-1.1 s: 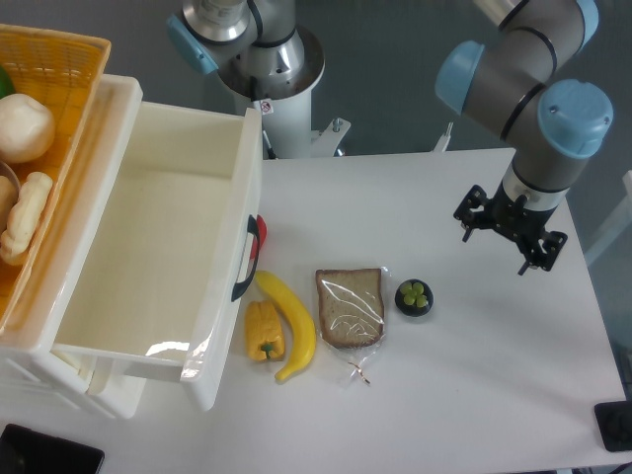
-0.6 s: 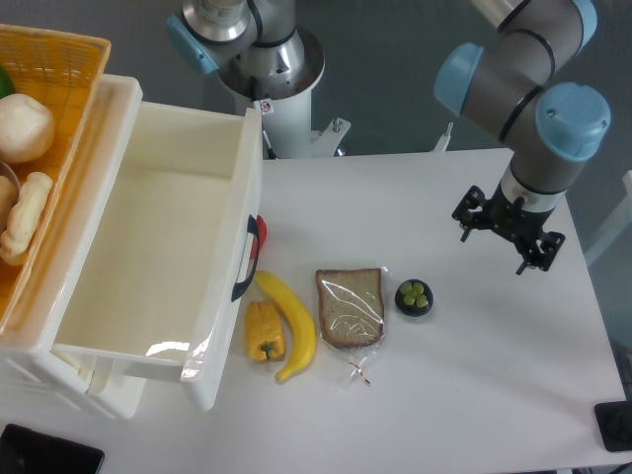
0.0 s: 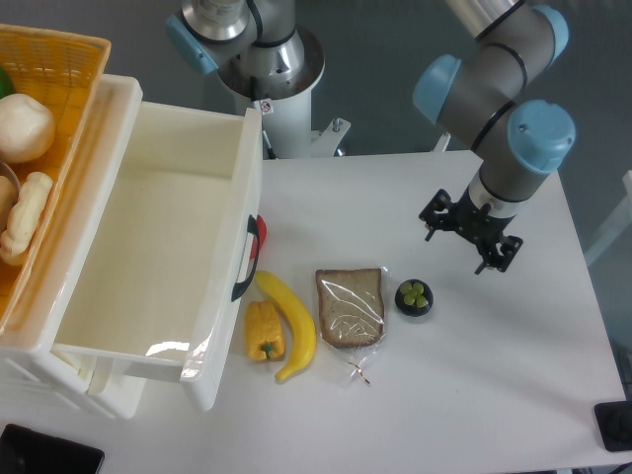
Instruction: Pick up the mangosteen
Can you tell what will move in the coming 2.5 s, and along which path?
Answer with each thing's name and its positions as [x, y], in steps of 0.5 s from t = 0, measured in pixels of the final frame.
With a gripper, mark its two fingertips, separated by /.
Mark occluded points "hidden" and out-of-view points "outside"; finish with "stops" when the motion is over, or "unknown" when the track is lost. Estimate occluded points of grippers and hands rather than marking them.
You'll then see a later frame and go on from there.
gripper: [474, 267]/[429, 237] [455, 281]/[412, 250] [444, 296]/[402, 266] [444, 304]/[401, 274] [435, 311]/[395, 283] [423, 302]/[413, 296]

